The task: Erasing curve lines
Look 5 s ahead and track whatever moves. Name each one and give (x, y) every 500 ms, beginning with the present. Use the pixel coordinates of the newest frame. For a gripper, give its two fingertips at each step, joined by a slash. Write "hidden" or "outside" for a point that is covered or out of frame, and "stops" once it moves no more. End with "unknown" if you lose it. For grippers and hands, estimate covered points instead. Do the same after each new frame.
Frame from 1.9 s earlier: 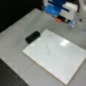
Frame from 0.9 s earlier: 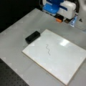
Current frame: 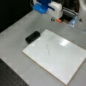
gripper: (43, 15)/(52, 20) (37, 16)/(46, 21) (34, 18)/(42, 24) (34, 18)/(42, 24) (33, 21)/(40, 27) (32, 25)/(39, 30) (30, 27)/(38, 33) (31, 29)/(38, 34) (30, 31)/(37, 36) (29, 31)/(35, 36) (30, 32)/(35, 37)

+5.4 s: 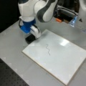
black whiteboard eraser: (33, 37) (33, 37) (33, 37) (33, 37) (33, 35) (34, 32) (36, 28) (40, 28) (43, 32) (44, 34) (45, 37)
gripper: (30, 32)/(36, 37) (30, 34)/(36, 39) (30, 34)/(36, 40) (31, 36)/(35, 39) (31, 35)/(35, 38) (33, 30)/(36, 33) (34, 25)/(37, 29) (39, 26)/(41, 30) (43, 30)/(45, 34) (44, 32)/(45, 36) (45, 35)/(46, 39)

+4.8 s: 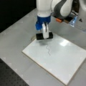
black whiteboard eraser: (44, 36) (45, 38) (46, 39) (46, 39) (46, 41) (47, 43) (48, 45) (48, 48) (48, 51) (49, 54) (50, 56)
gripper: (45, 34)/(45, 38) (45, 36)/(46, 40) (45, 37)/(47, 40) (46, 37)/(47, 41) (46, 38)/(48, 42) (46, 40)/(48, 44) (47, 43)/(49, 47) (48, 46)/(49, 50) (48, 49)/(50, 53) (48, 52)/(50, 56) (49, 54)/(51, 58)

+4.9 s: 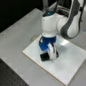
black whiteboard eraser: (49, 56) (51, 59) (53, 62) (52, 56) (50, 49) (47, 42) (41, 39) (36, 36) (32, 34) (30, 35) (30, 37)
gripper: (49, 54)/(51, 58) (50, 56)/(52, 61) (53, 59)/(54, 64) (53, 58)/(54, 63) (50, 46)/(52, 51) (46, 40)/(50, 45) (41, 37)/(45, 41) (35, 33)/(40, 37) (30, 31)/(35, 34) (28, 33)/(33, 36) (29, 35)/(34, 38)

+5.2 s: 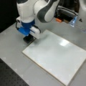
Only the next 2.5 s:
black whiteboard eraser: (31, 37) (32, 37) (33, 37) stops
gripper: (29, 35)/(34, 38) (30, 34)/(35, 37) (32, 35)/(36, 37) (31, 35)/(35, 38) (31, 35)/(36, 39) (30, 34)/(37, 38)

